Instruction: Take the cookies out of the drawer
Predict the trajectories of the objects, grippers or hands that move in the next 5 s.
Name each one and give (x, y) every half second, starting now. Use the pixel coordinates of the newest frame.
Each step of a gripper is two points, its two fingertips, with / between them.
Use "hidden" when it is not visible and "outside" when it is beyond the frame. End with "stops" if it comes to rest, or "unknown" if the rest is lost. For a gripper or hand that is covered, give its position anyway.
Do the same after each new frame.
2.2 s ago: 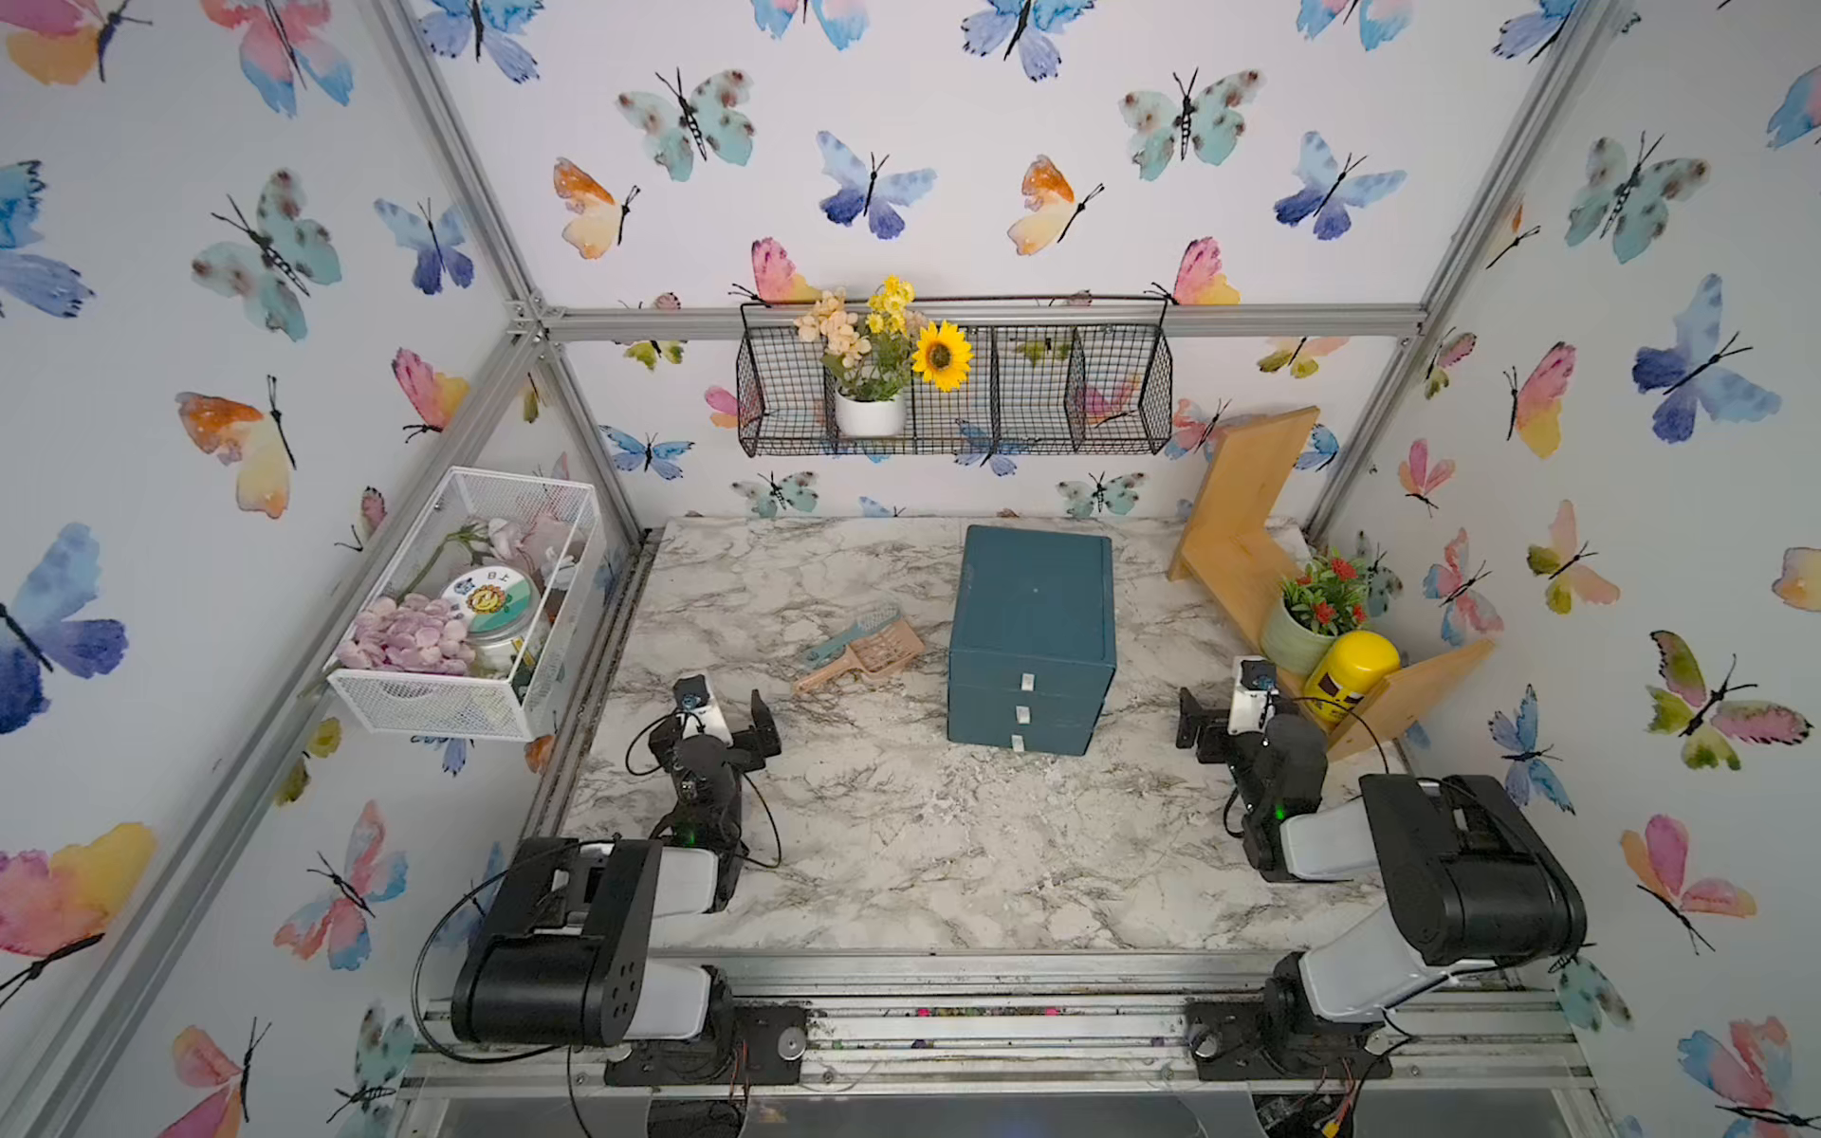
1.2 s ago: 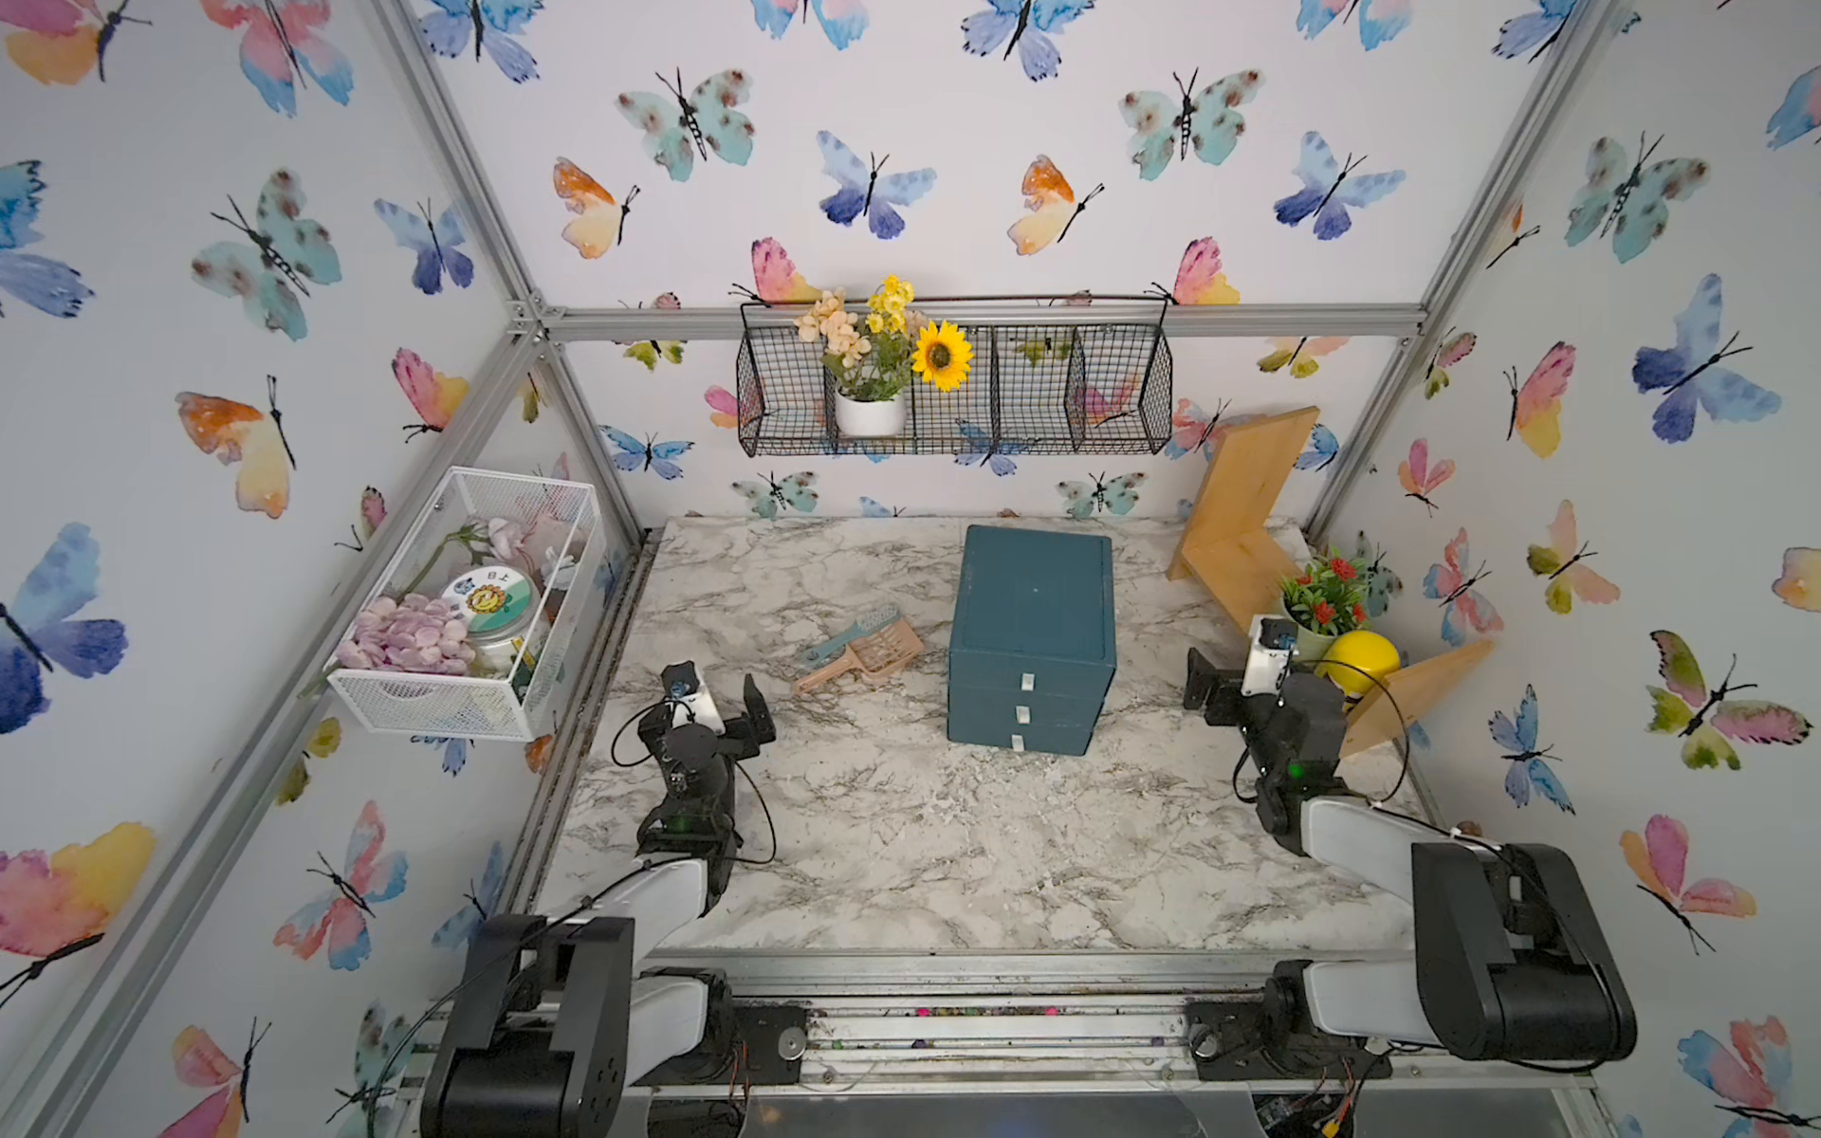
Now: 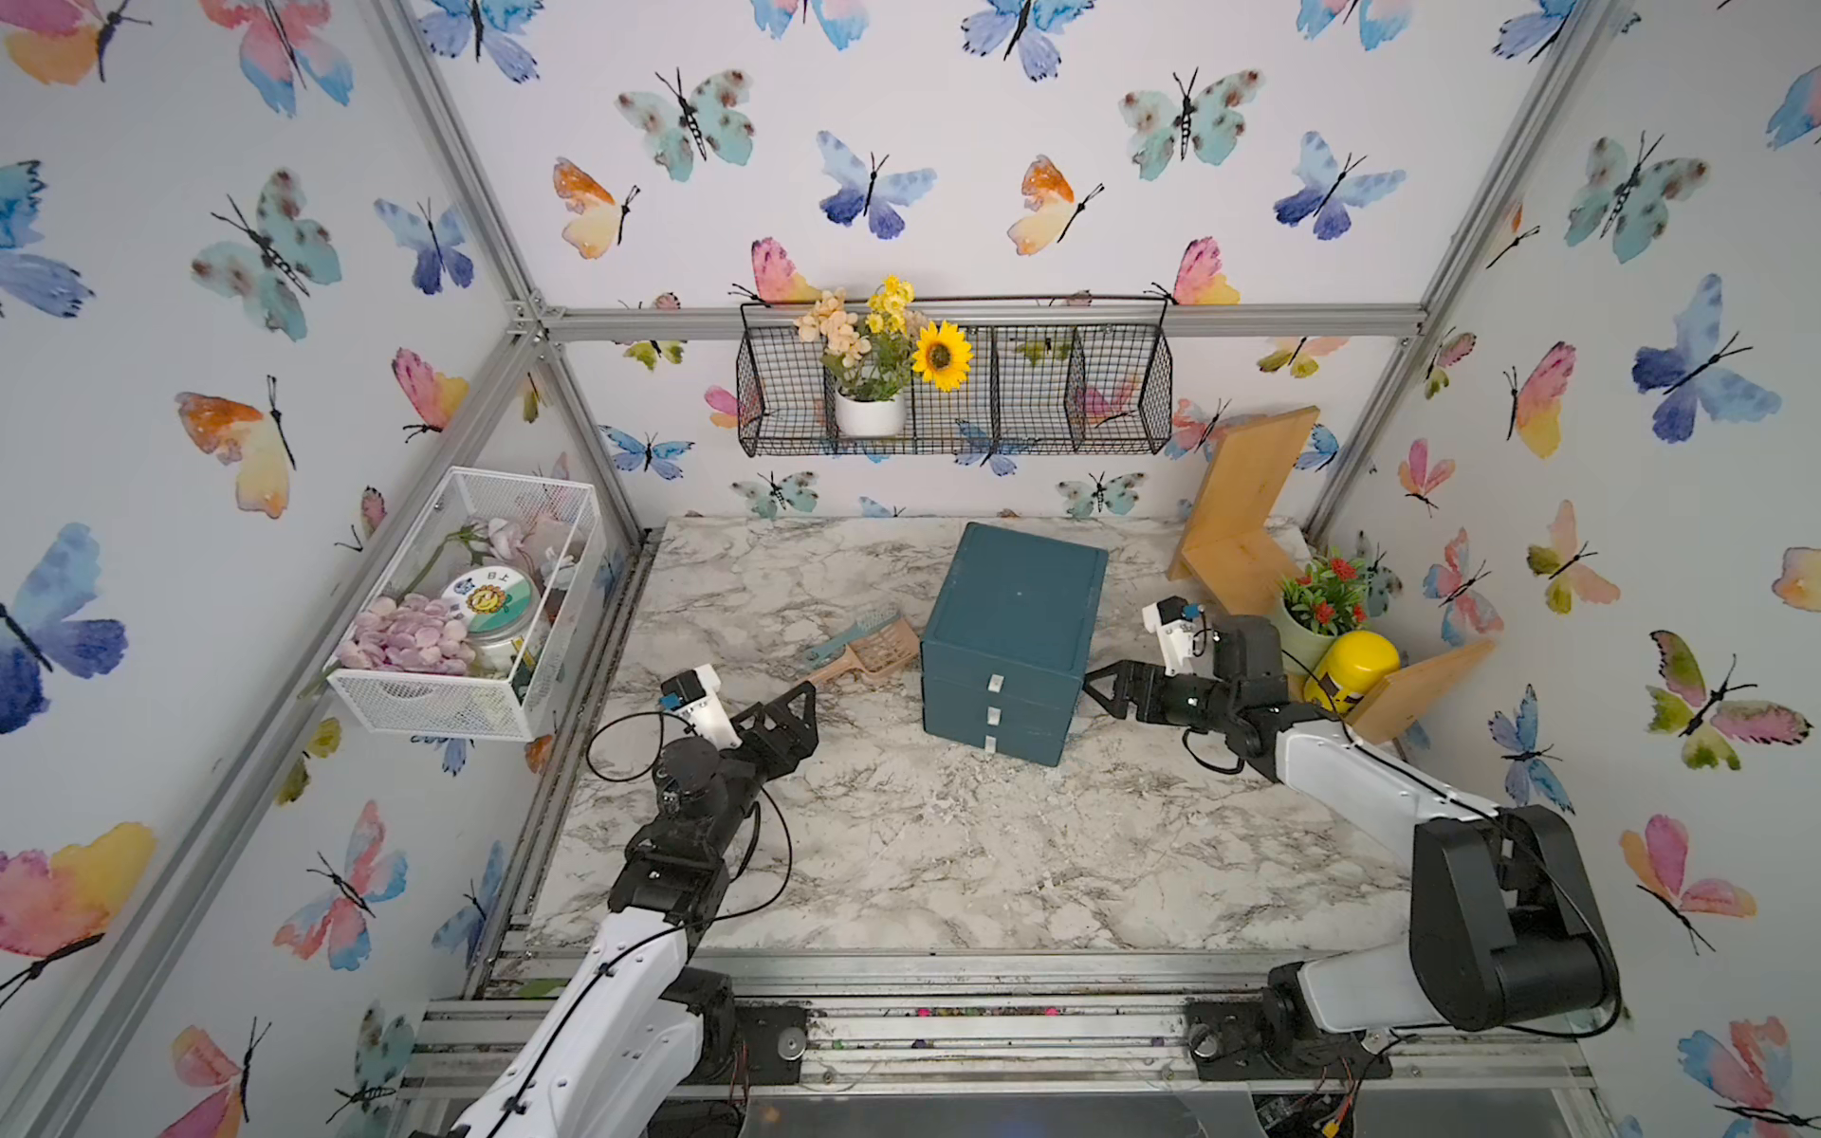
teal drawer: (1013, 629) (999, 632) (999, 632) (999, 632) (999, 632) (999, 632) (997, 634) (988, 644) (977, 659) (954, 695) (944, 710)
black cookie packet: hidden hidden hidden hidden hidden hidden hidden hidden (980, 692) (962, 724) (950, 745)
black cookie packet: hidden hidden hidden hidden hidden hidden hidden hidden (949, 674) (928, 702) (915, 722)
black cookie packet: hidden hidden hidden hidden hidden hidden hidden hidden (917, 659) (893, 685) (881, 705)
robot's left gripper: (767, 704)/(813, 685) (824, 708)/(856, 696) (909, 718)/(927, 703) (944, 695)/(955, 675) (957, 694)/(965, 674) (964, 685)/(967, 677) (965, 681)/(966, 679) (957, 689)/(958, 687) (938, 715)/(939, 713) (915, 745)/(916, 743) (904, 767)/(904, 766)
robot's right gripper: (1079, 679)/(1112, 683) (1115, 641)/(1166, 638) (1156, 625)/(1207, 622) (1148, 628)/(1190, 627) (1149, 626)/(1188, 624) (1145, 615)/(1178, 611) (1064, 622)/(1099, 605) (995, 676)/(1033, 641) (993, 665)/(1037, 628) (993, 652)/(1054, 598) (967, 621)/(1002, 591)

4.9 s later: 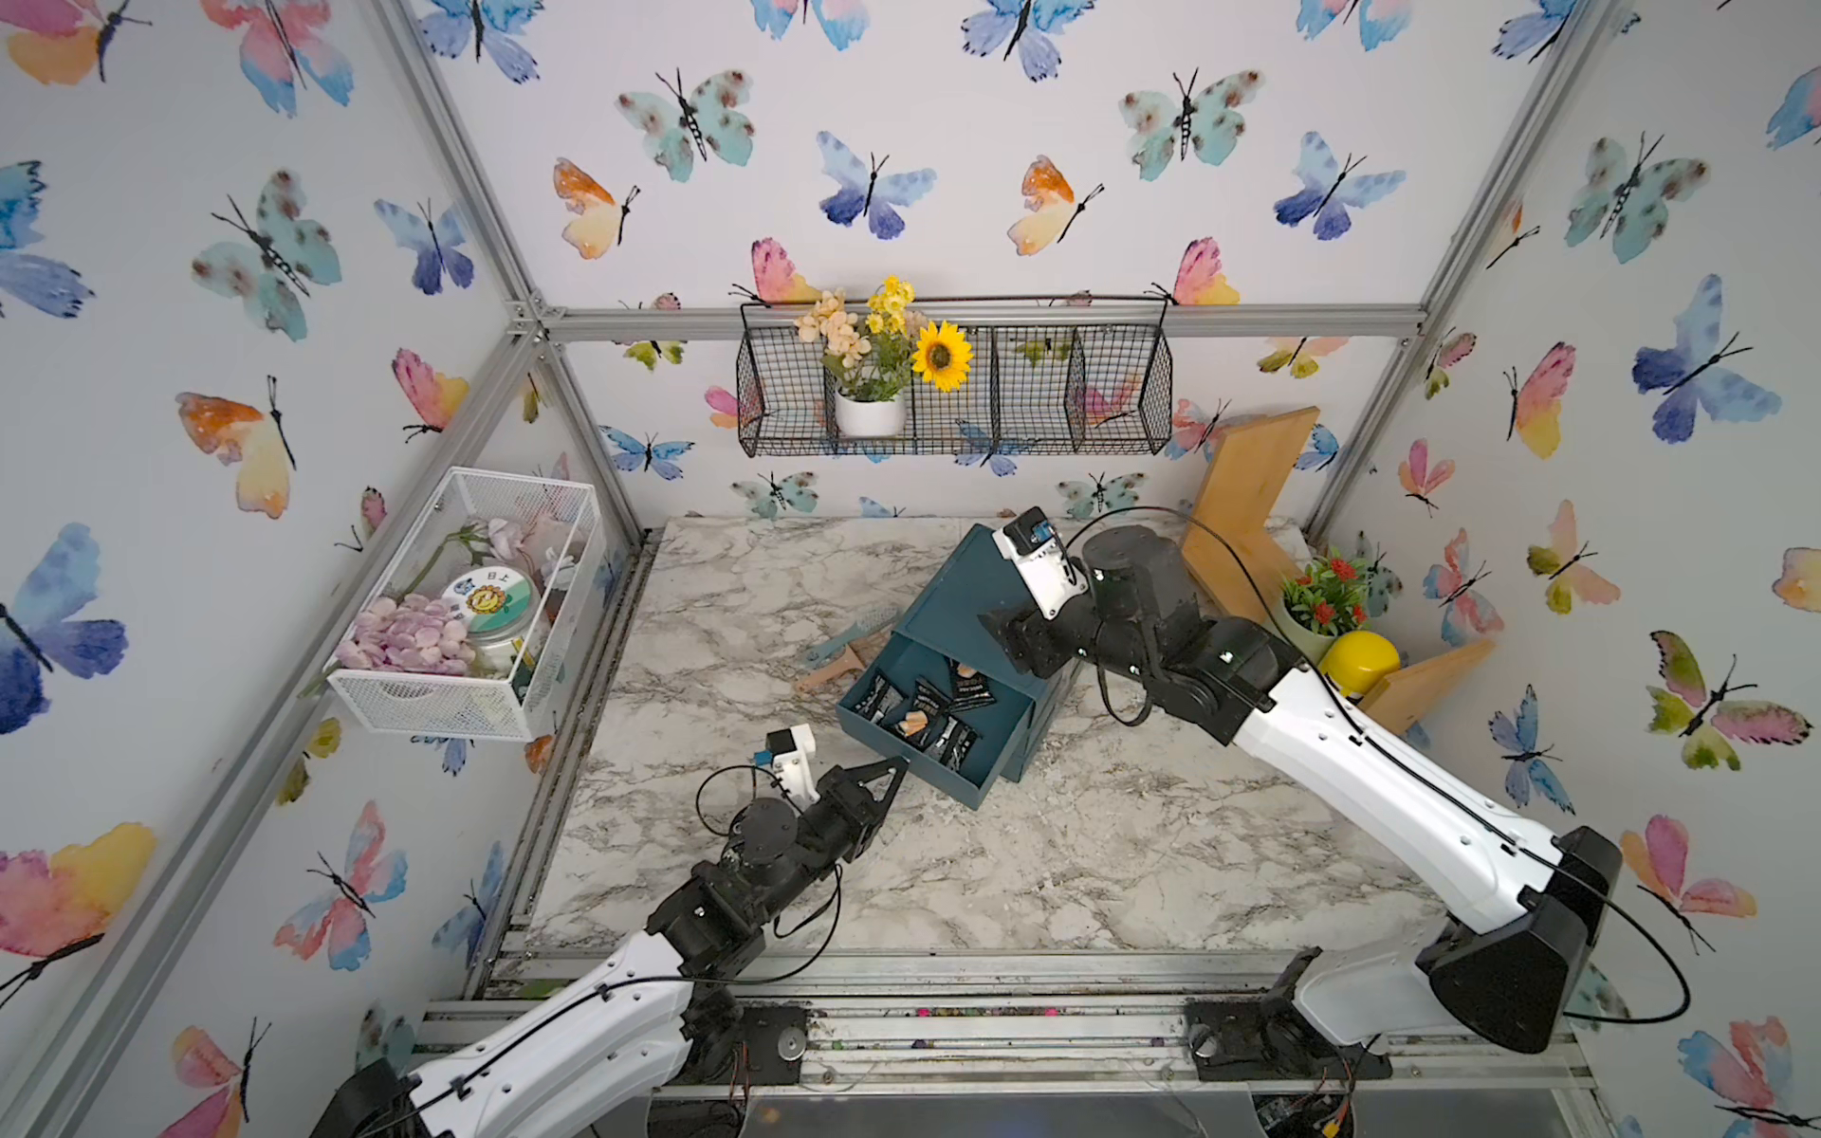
black cookie packet: (970, 683) hidden hidden (956, 697) (950, 700) (950, 700) (950, 700) (953, 698) (987, 691) (1063, 741) (1121, 795)
robot's right gripper: (980, 618)/(1021, 585) (915, 709)/(946, 685) (939, 705)/(983, 681) (937, 688)/(987, 676) (935, 683)/(986, 679) (943, 687)/(982, 684) (948, 684)/(981, 682) (943, 681)/(974, 678) (960, 652)/(993, 650) (1064, 723)/(1098, 723) (1118, 792)/(1148, 796)

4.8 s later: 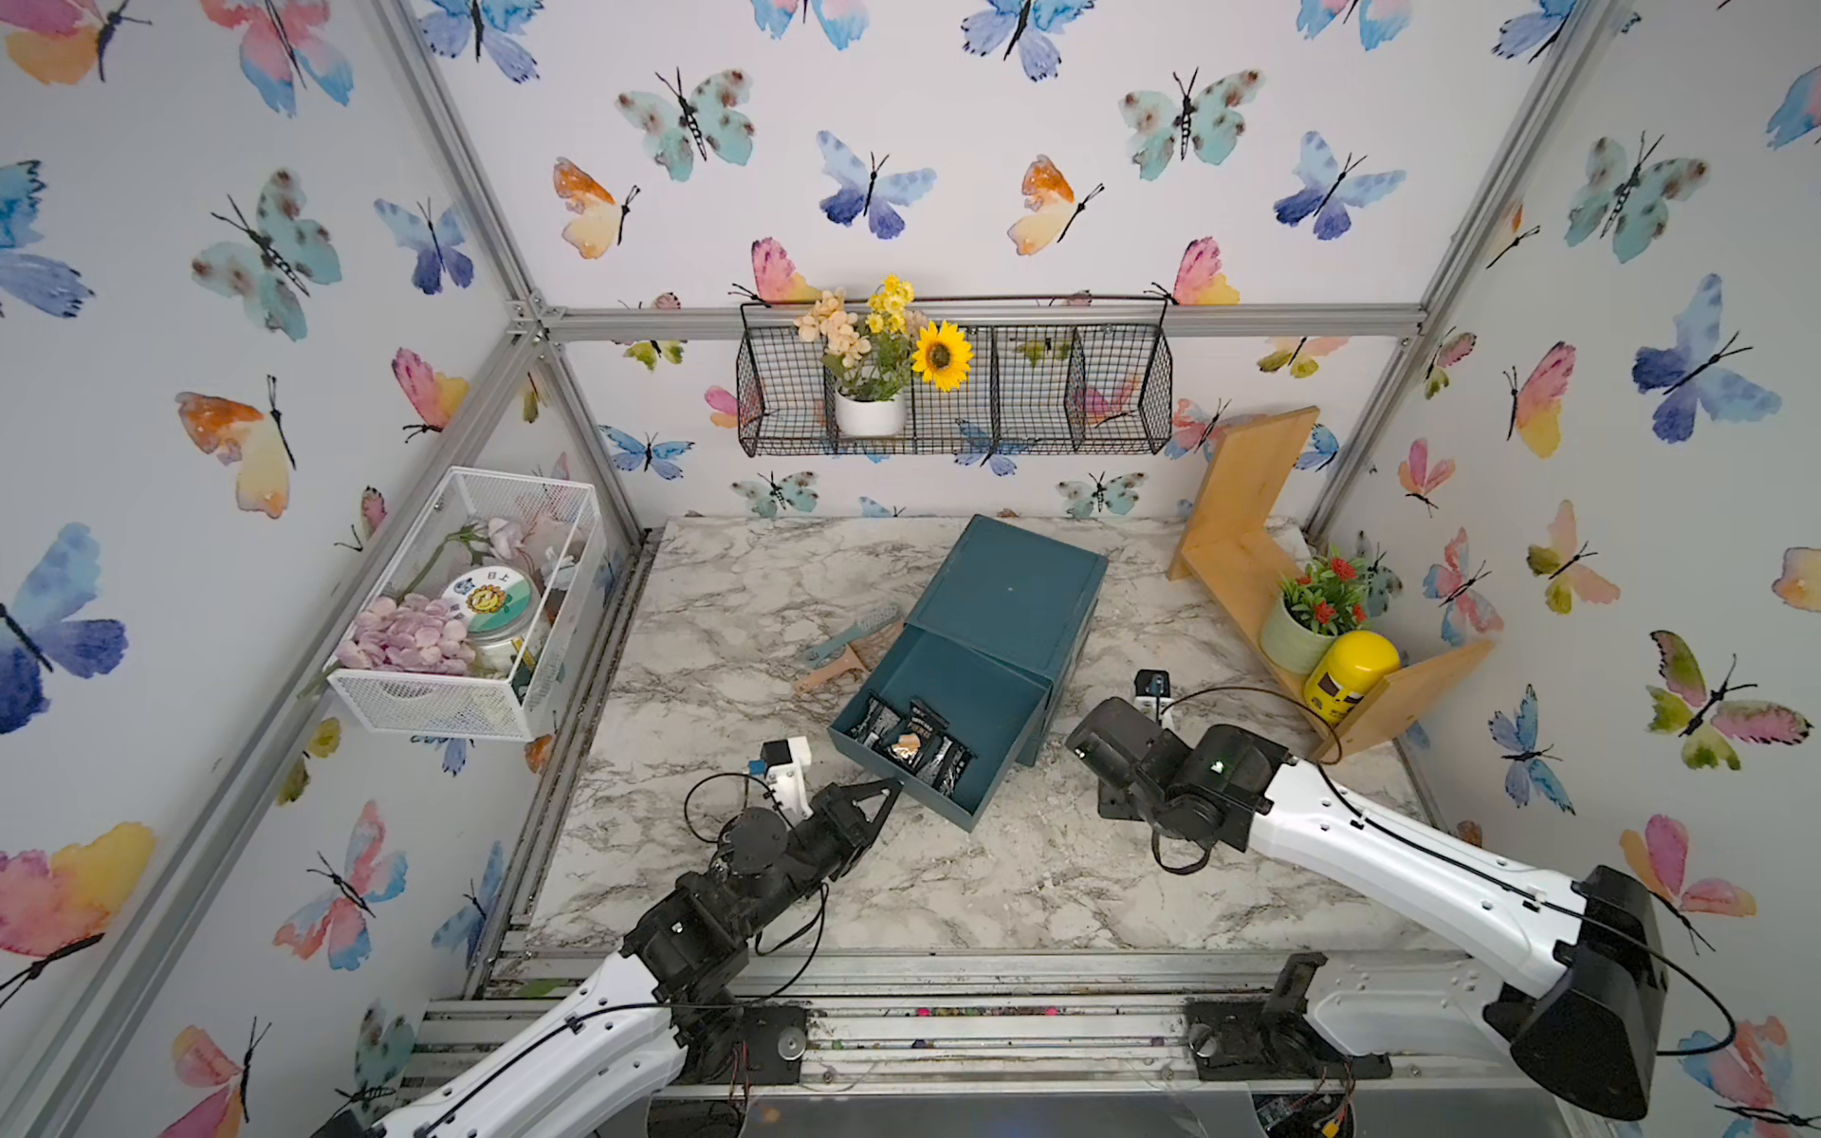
black cookie packet: (945, 765) (945, 765) (945, 765) (945, 765) (945, 765) (945, 765) (941, 765) (941, 748) (945, 720) hidden hidden
black cookie packet: (908, 743) (908, 743) (908, 743) (908, 743) (908, 743) (908, 743) (906, 741) (907, 726) (910, 703) hidden hidden
robot's right gripper: (1116, 776)/(1148, 779) (1112, 785)/(1141, 789) (1098, 794)/(1138, 797) (1095, 701)/(1143, 699) (975, 678)/(1009, 647) (937, 759)/(960, 720) (933, 787)/(955, 748) (946, 737)/(966, 708) (936, 705)/(965, 673) (909, 684)/(963, 665) (923, 721)/(979, 716)

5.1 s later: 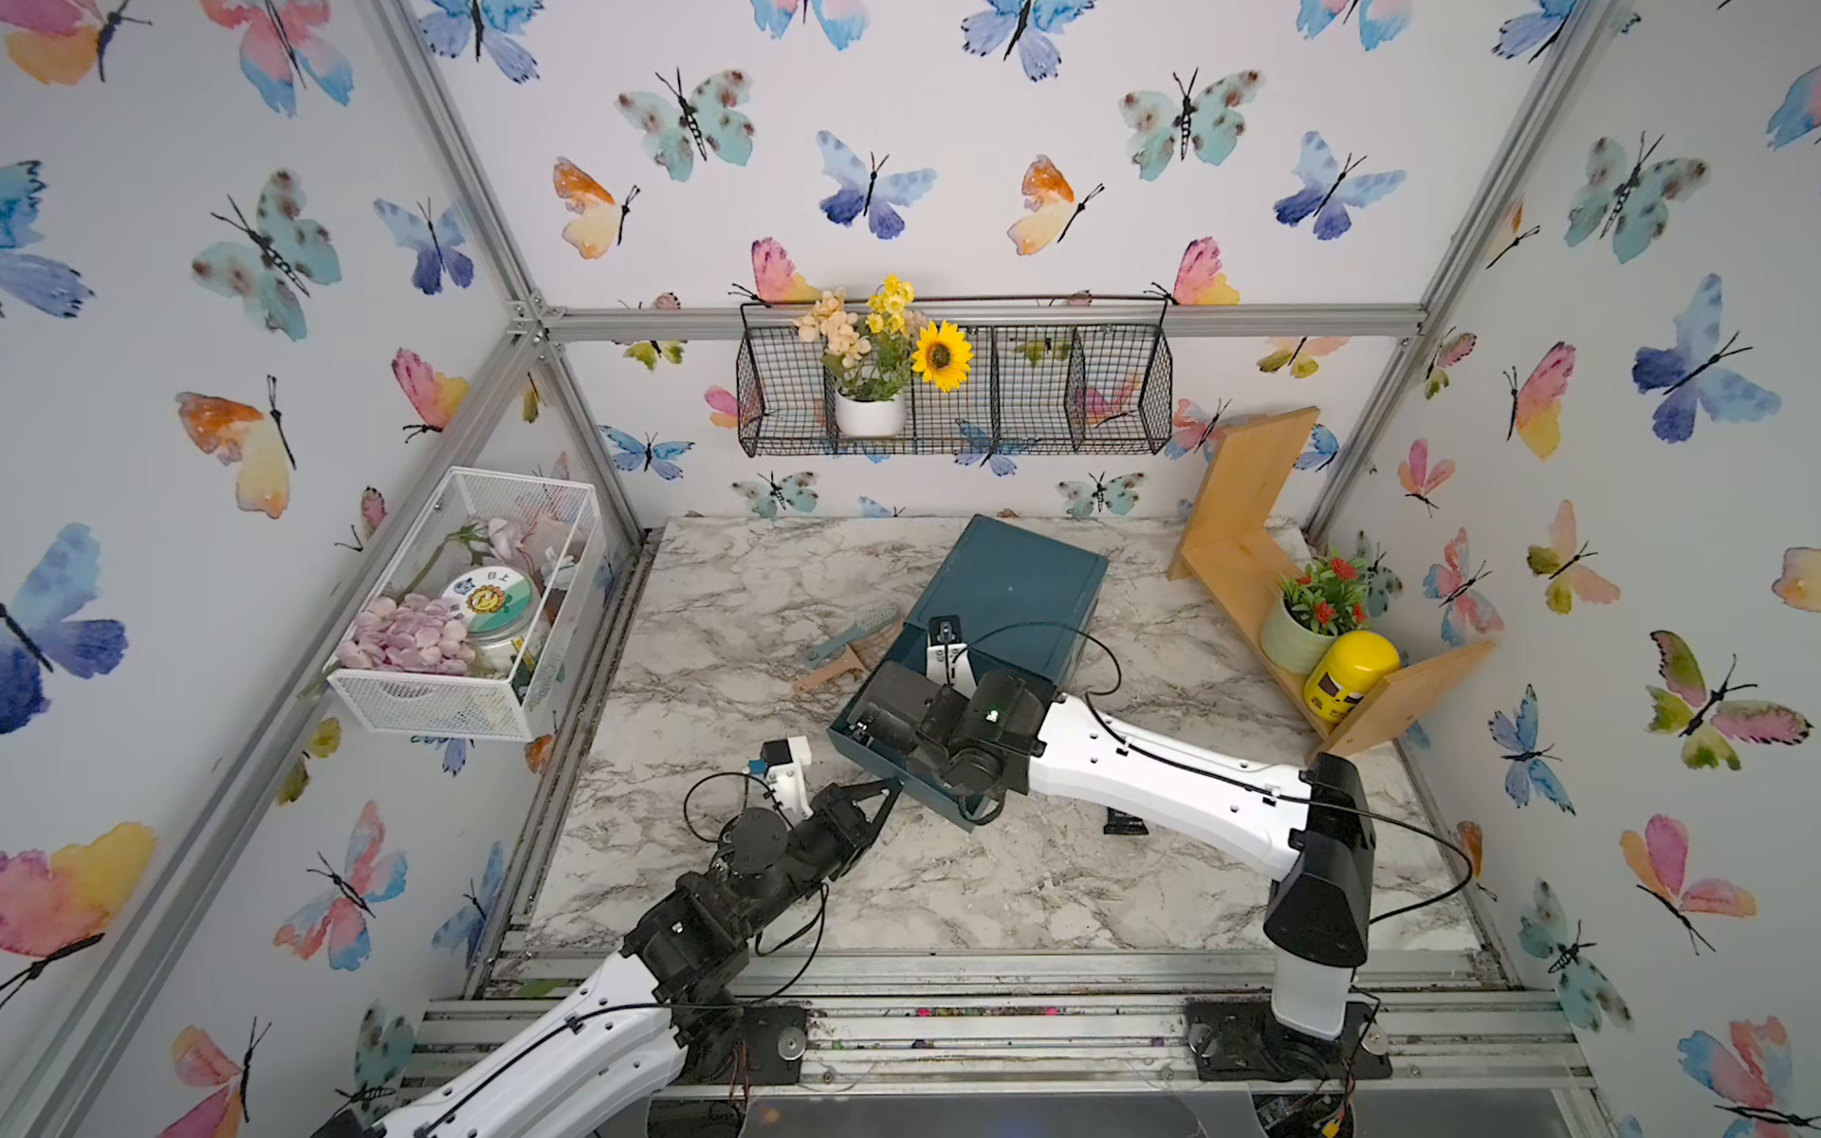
black cookie packet: hidden (939, 728) (939, 728) (939, 728) (939, 728) hidden (1010, 732) (1078, 794) (1077, 811) stops
robot's right gripper: (921, 717)/(975, 714) (931, 700)/(982, 702) (935, 699)/(979, 701) (939, 702)/(971, 704) (941, 700)/(970, 700) (950, 673)/(979, 674) (1042, 672)/(1066, 674) (1101, 772)/(1117, 774) (1071, 792)/(1086, 795) (1063, 796)/(1097, 802) (1066, 680)/(1103, 680)

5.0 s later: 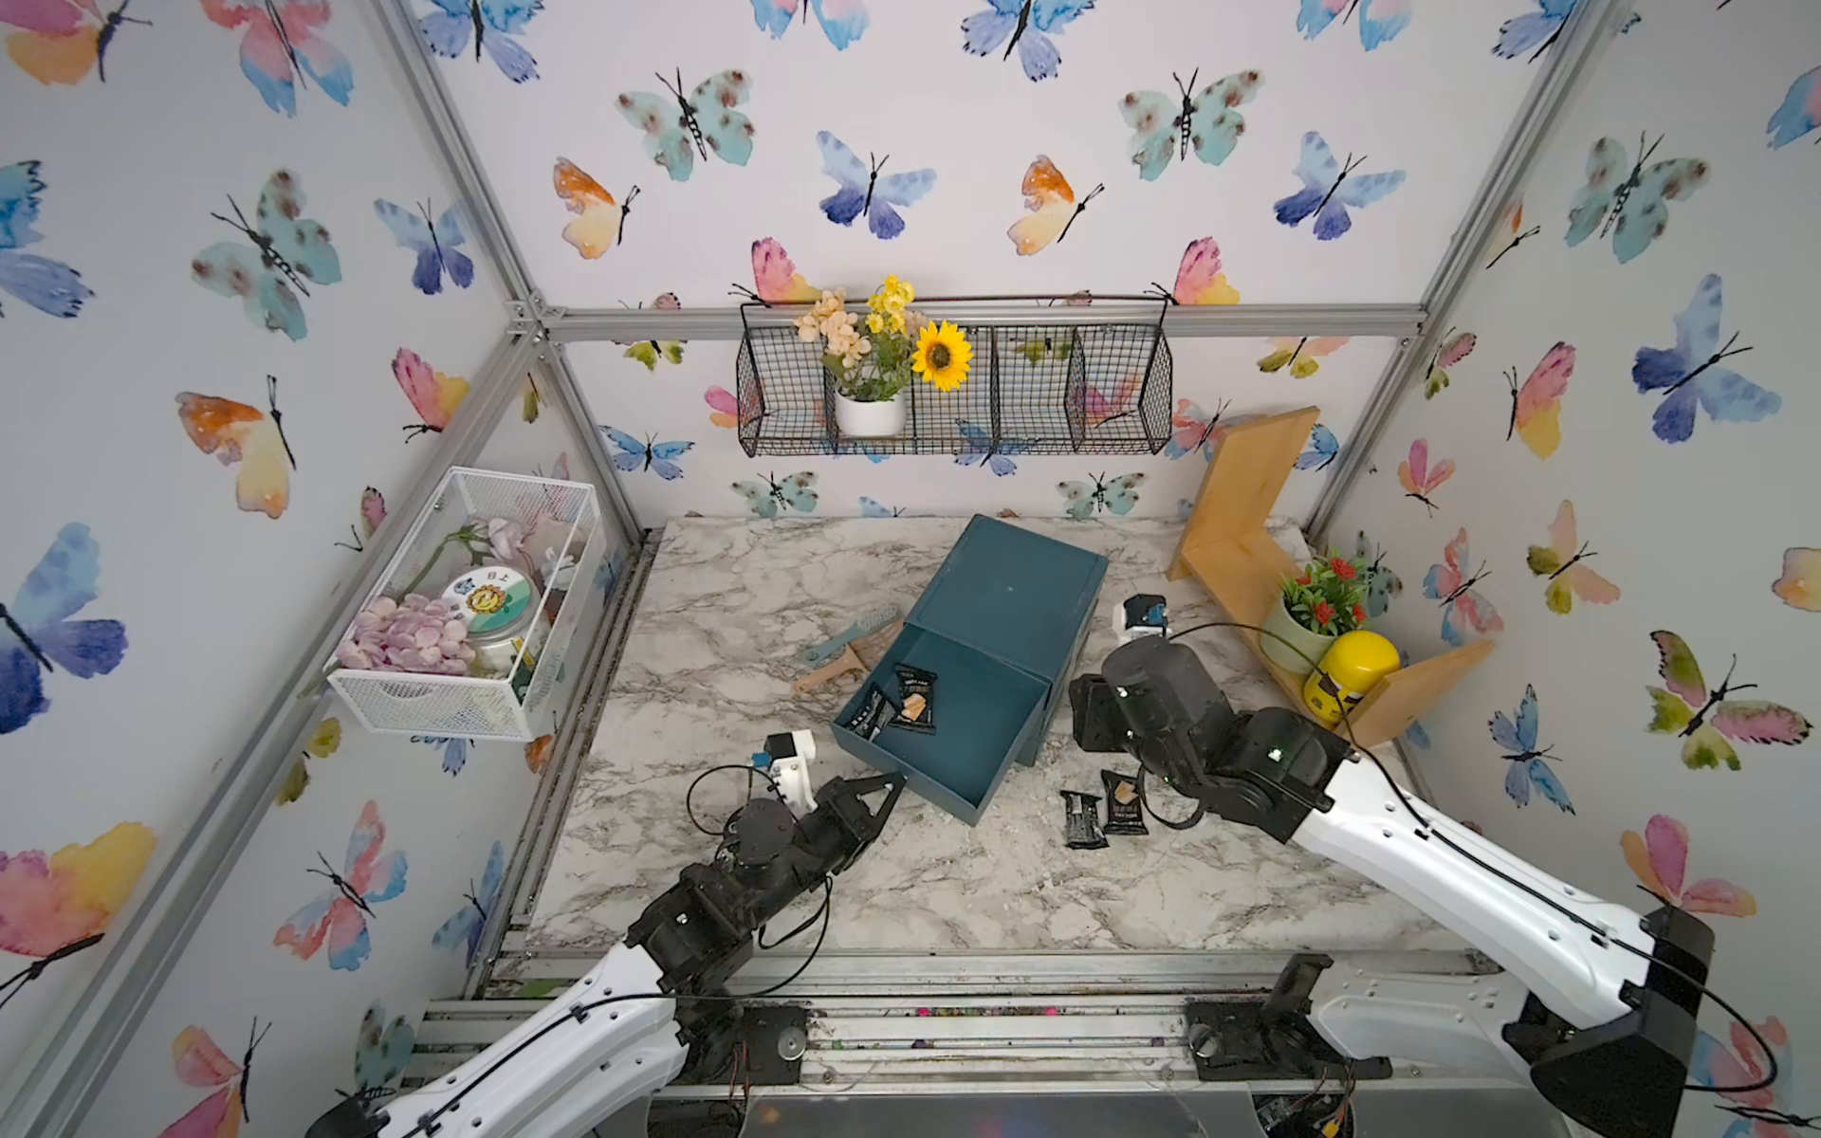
black cookie packet: (913, 697) (913, 697) (913, 697) (913, 697) (913, 697) (913, 697) (950, 701) (1051, 723) (1092, 787) (1054, 815) (1041, 820)
robot's right gripper: (1071, 688)/(1108, 689) (923, 665)/(961, 656) (893, 692)/(936, 691) (892, 694)/(932, 695) (898, 690)/(926, 691) (903, 690)/(928, 690) (927, 674)/(951, 675) (1049, 687)/(1073, 691) (1089, 774)/(1106, 777) (1046, 809)/(1061, 811) (1028, 811)/(1045, 812)

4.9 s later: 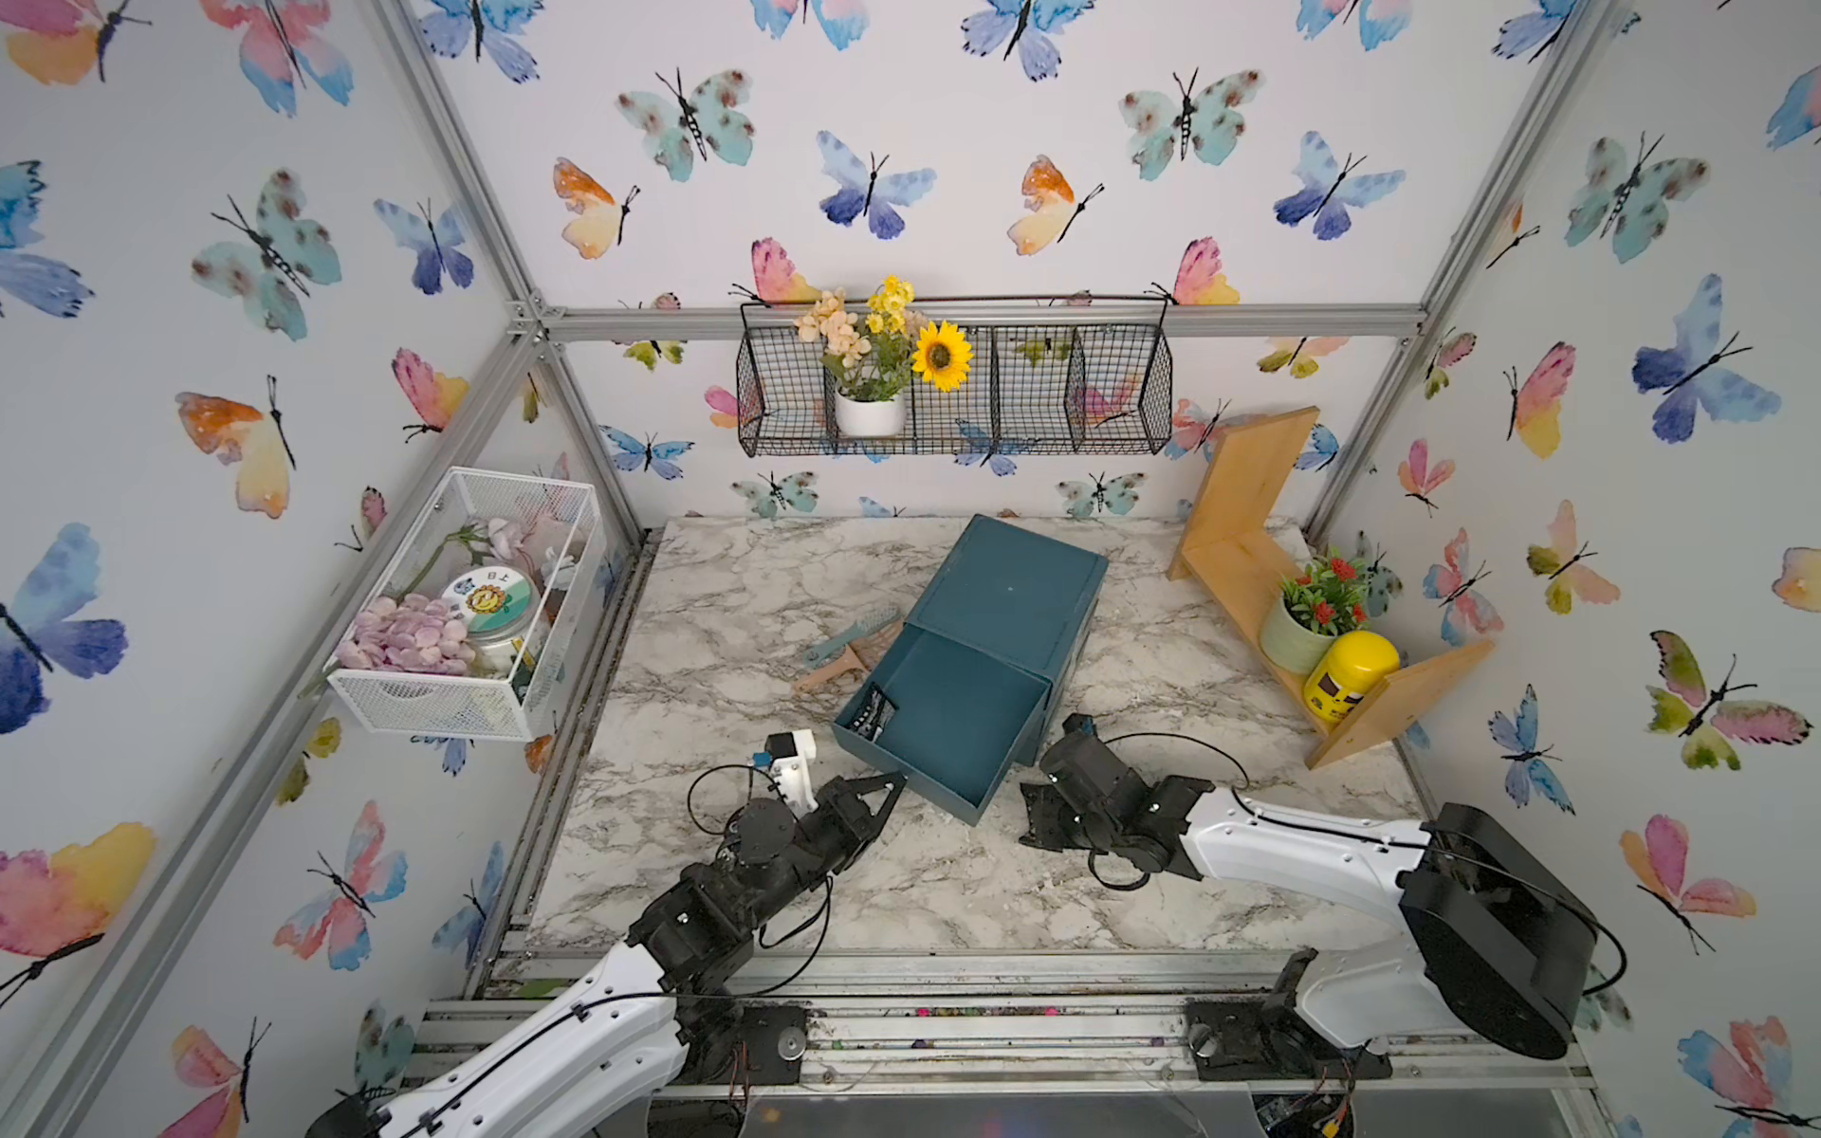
black cookie packet: (874, 711) (874, 711) (874, 711) (874, 711) (874, 711) (874, 711) (874, 711) (874, 711) (880, 706) (906, 697) (969, 681)
robot's right gripper: (1030, 808)/(1046, 809) (1022, 814)/(1051, 816) (1047, 764)/(1087, 764) (998, 677)/(1037, 657) (904, 694)/(935, 683) (878, 702)/(907, 699) (863, 717)/(889, 716) (863, 710)/(874, 710) (878, 706)/(878, 706) (899, 682)/(900, 682) (979, 673)/(979, 673)

